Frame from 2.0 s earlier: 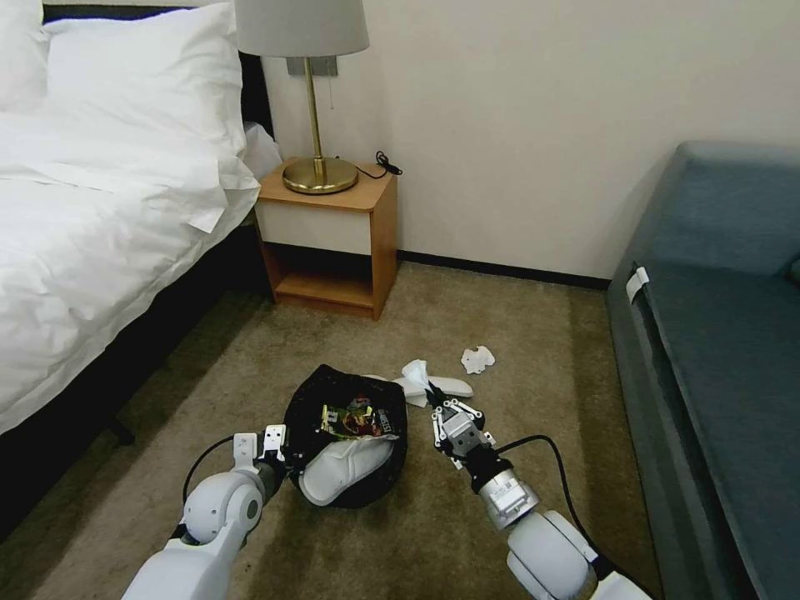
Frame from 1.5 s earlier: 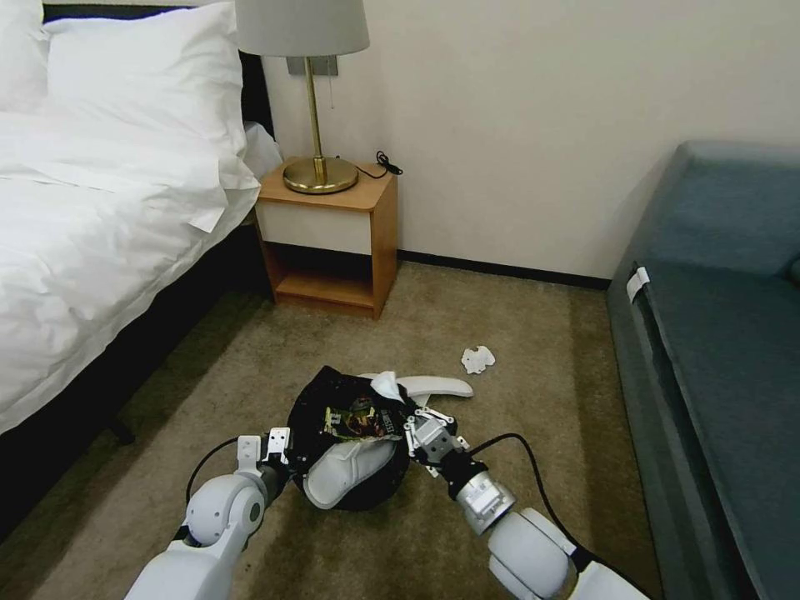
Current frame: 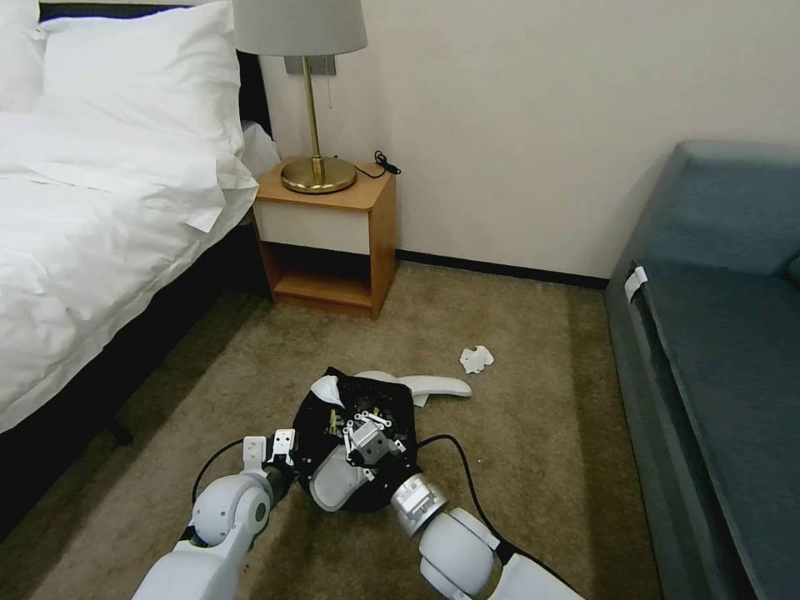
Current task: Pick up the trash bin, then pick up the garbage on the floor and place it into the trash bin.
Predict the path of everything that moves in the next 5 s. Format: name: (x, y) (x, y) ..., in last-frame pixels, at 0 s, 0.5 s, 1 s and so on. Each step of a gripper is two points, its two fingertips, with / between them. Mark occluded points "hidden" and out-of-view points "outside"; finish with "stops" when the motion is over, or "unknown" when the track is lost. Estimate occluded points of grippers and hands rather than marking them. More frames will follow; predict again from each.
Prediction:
pale blue face mask: (329, 393) (339, 396) (353, 398) (364, 402) (354, 424) (345, 443) (344, 443) (343, 447) (339, 445) stops
white slipper: (412, 389) (412, 389) (412, 389) (412, 389) (412, 389) (412, 389) (412, 389) (412, 389) (411, 390) (409, 391) (401, 406)
white slipper: (350, 471) (348, 474) (347, 475) (349, 473) (351, 472) (351, 472) (348, 474) (344, 479) (337, 477) stops
crumpled white tissue: (476, 359) (476, 359) (476, 359) (476, 359) (476, 359) (476, 359) (476, 359) hidden hidden hidden (449, 394)
robot's left gripper: (313, 461)/(313, 461) (309, 461)/(309, 461) (309, 461)/(310, 461) (311, 458)/(312, 458) (315, 455)/(315, 455) (315, 455)/(315, 455) (312, 456)/(312, 456) (307, 458)/(307, 458) (301, 441)/(301, 441) stops
robot's right gripper: (337, 399)/(336, 400) (343, 396)/(334, 403) (361, 384)/(328, 410) (370, 382)/(324, 418) (364, 398)/(319, 436) (359, 409)/(319, 449) (375, 373)/(330, 409) (449, 300)/(393, 320) (486, 319)/(432, 325) (481, 339)/(433, 339) (484, 343)/(436, 343)

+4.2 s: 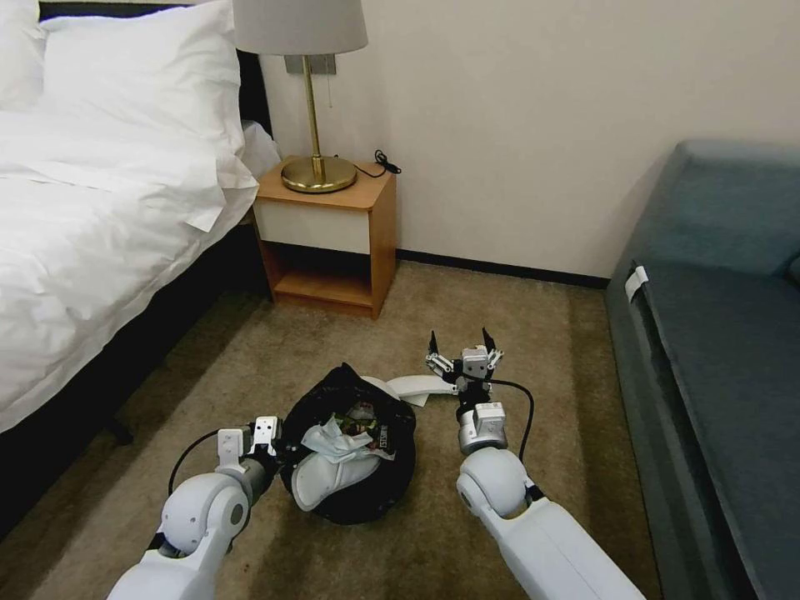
black-lined trash bin: (349, 446) (350, 445) (347, 443) (338, 428) (336, 433) (339, 434) (332, 428) (326, 422) (325, 423) (329, 426) (332, 430)
pale blue face mask: (336, 441) (338, 439) (336, 437) (326, 424) (322, 428) (325, 430) (319, 424) (313, 419) (312, 419) (316, 423) (319, 426)
white slipper: (410, 391) (407, 395) (399, 408) (403, 400) stops
white slipper: (334, 474) (335, 473) (332, 471) (324, 458) (321, 463) (323, 464) (317, 457) (312, 453) (312, 453) (316, 456) (319, 460)
dark snack wrapper: (360, 434) (361, 433) (359, 430) (351, 416) (348, 419) (350, 420) (345, 414) (340, 409) (340, 409) (344, 413) (346, 416)
robot's left gripper: (300, 439)/(300, 439) (302, 436)/(302, 436) (300, 434)/(300, 434) (285, 422)/(285, 422) (286, 426)/(286, 426) (288, 424)/(289, 424) (281, 421)/(282, 421) (273, 414)/(273, 414) (275, 416)/(275, 416) (282, 420)/(282, 420) (284, 423)/(284, 423)
robot's right gripper: (483, 331)/(433, 334) (482, 342)/(434, 342) (485, 344)/(437, 344) (492, 346)/(444, 347) (492, 347)/(443, 349) (488, 346)/(440, 348) (495, 360)/(448, 368) (507, 392)/(467, 411) (480, 407)/(450, 436) (458, 412)/(432, 444) (447, 408)/(423, 440)

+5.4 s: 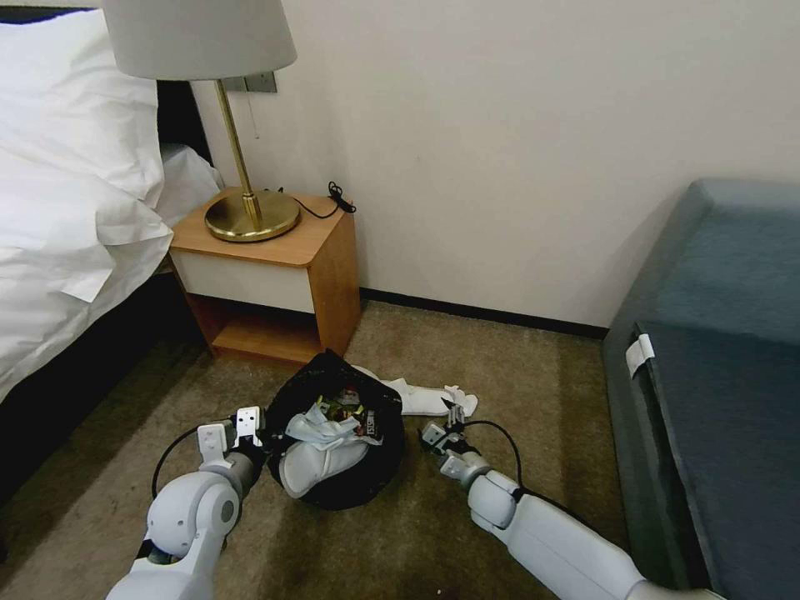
black-lined trash bin: (335, 432) (336, 437) (336, 441) (337, 445) (341, 449) (343, 454) (344, 459) (345, 463) (347, 463) stops
pale blue face mask: (321, 429) (322, 433) (322, 437) (323, 441) (326, 446) (328, 450) (329, 454) (331, 458) (334, 459) stops
white slipper: (321, 462) (322, 467) (322, 472) (323, 476) (325, 481) (326, 485) (326, 489) (326, 493) (329, 493) stops
dark snack wrapper: (349, 419) (349, 423) (350, 426) (351, 430) (353, 434) (354, 440) (355, 445) (356, 450) (359, 449) (363, 446) (365, 445)
robot's left gripper: (285, 426)/(285, 426) (286, 431)/(287, 431) (287, 435)/(287, 435) (286, 438)/(287, 438) (289, 441)/(289, 441) (290, 445)/(290, 445) (293, 451)/(293, 451) stops
robot's right gripper: (444, 400)/(420, 432) (428, 393)/(405, 426) (427, 389)/(406, 421) (428, 386)/(408, 417) (424, 381)/(404, 412) (419, 369)/(397, 400) (409, 354)/(380, 379) (413, 364)/(379, 381) (420, 383)/(384, 394) (433, 389)/(398, 394) (432, 394)/(400, 398)

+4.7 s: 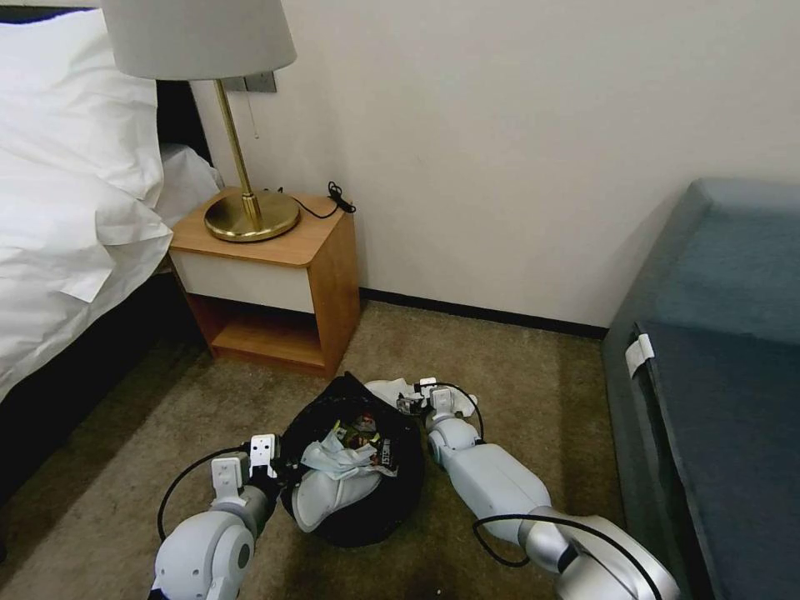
black-lined trash bin: (351, 462) (354, 461) (355, 460) (356, 460) (356, 460) (361, 461) (363, 464) (364, 466) (365, 468) stops
robot's right gripper: (436, 390)/(401, 394) (427, 394)/(402, 398) (423, 395)/(419, 396) (425, 394)/(418, 395) (423, 393)/(395, 398) (428, 401)/(393, 407) (430, 391)/(395, 397) (436, 395)/(401, 401) (441, 393)/(406, 398) (443, 390)/(408, 394) (449, 398)/(414, 402)

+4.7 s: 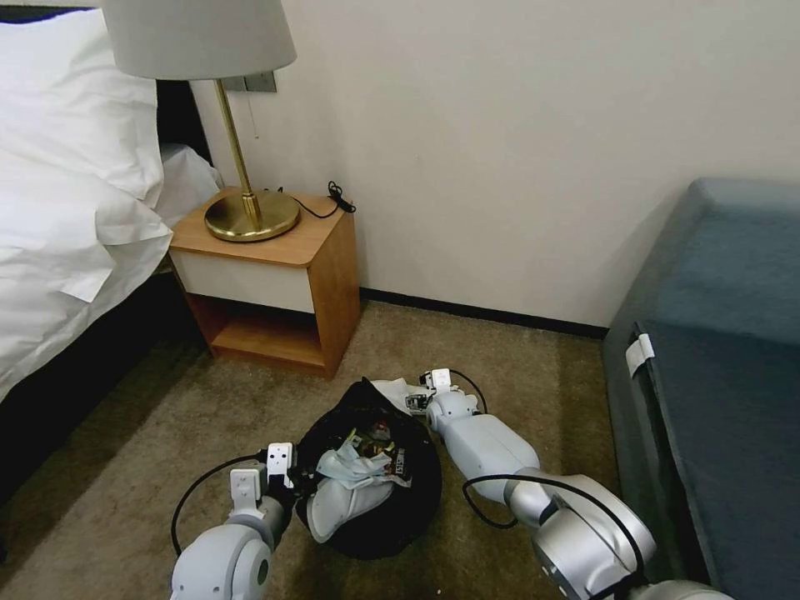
robot's right gripper: (447, 392)/(411, 396) (450, 400)/(415, 405) (450, 406)/(416, 411) (439, 409)/(424, 411) (431, 409)/(431, 409) (433, 408)/(432, 408) (433, 392)/(433, 392) (444, 378)/(443, 378) (452, 369)/(452, 369) (452, 382)/(441, 384) (465, 381)/(435, 386)

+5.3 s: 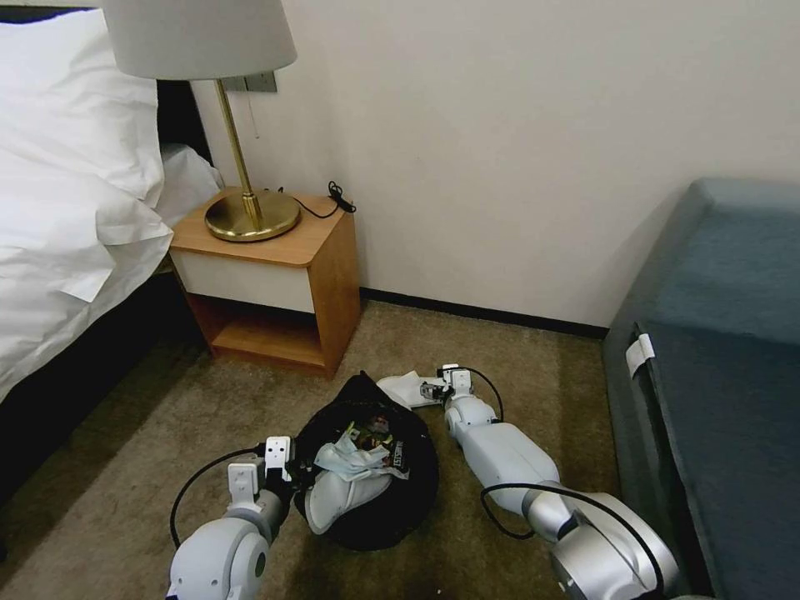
robot's right gripper: (462, 380)/(427, 383) (467, 389)/(432, 386) (478, 389)/(443, 385) (474, 392)/(440, 386) (470, 397)/(437, 390) (467, 397)/(434, 392) (464, 393)/(432, 388) (468, 395)/(435, 389) (488, 407)/(453, 408) (488, 395)/(453, 400) (480, 407)/(446, 412)

